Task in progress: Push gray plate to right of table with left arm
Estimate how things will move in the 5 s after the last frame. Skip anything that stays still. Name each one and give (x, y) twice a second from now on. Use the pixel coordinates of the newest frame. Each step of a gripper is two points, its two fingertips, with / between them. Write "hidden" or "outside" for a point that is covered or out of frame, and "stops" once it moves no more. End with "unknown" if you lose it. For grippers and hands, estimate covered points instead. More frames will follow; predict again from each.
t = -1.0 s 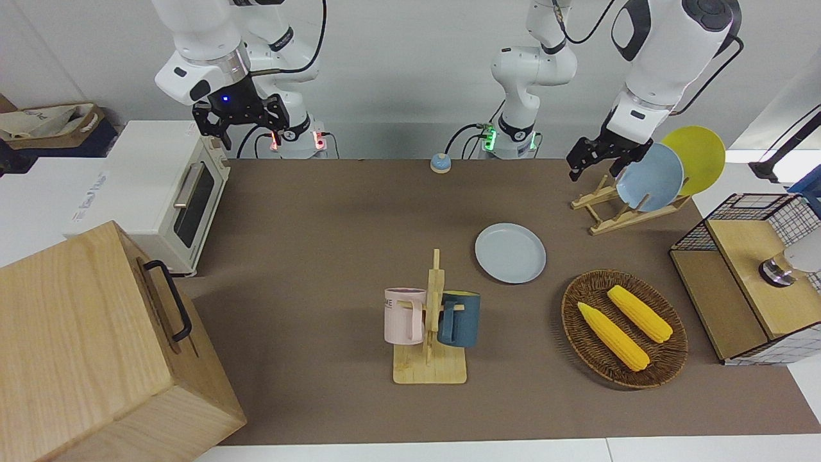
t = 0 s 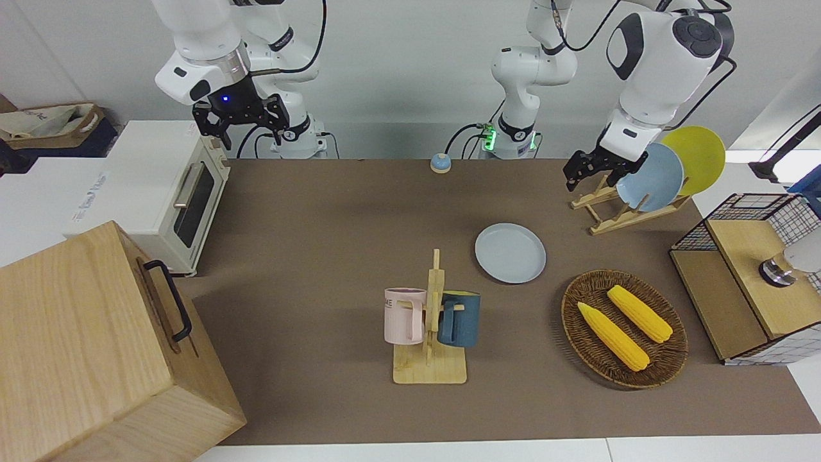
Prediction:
gray plate: (511, 253) (511, 253) (511, 253) (511, 253) (511, 253) (511, 254) (511, 254) (494, 257) (437, 258) (409, 257) (385, 253)
robot's left gripper: (571, 188)/(608, 183) (562, 221)/(597, 216) (544, 253)/(576, 248) (530, 253)/(560, 249) (536, 253)/(547, 251) (541, 251)/(542, 250) (536, 251)/(537, 251) (503, 249)/(504, 249) (446, 249)/(447, 248) (422, 243)/(423, 243) (387, 238)/(388, 238)

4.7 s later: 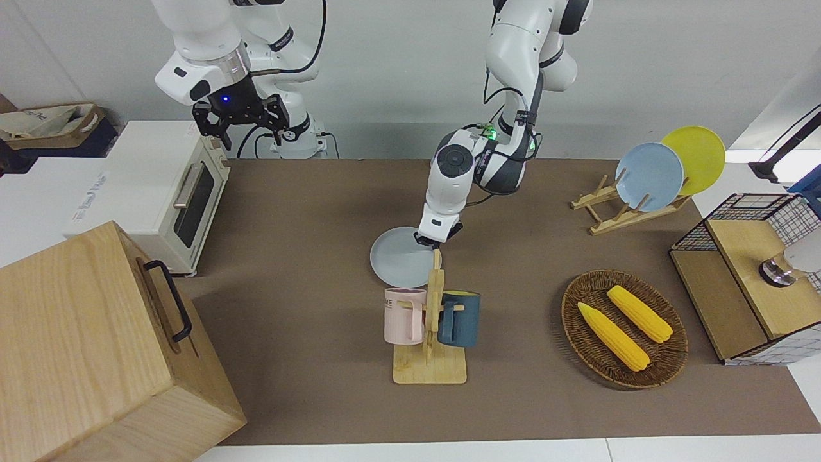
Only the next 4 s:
gray plate: (405, 257) (368, 249) (341, 242) stops
robot's left gripper: (407, 239)/(407, 239) (377, 236)/(378, 236) (365, 233)/(371, 231) (355, 237)/(383, 228) (358, 233)/(387, 222) (376, 209)/(409, 200) (445, 171)/(482, 164) (525, 146)/(565, 141) (578, 150)/(619, 148)

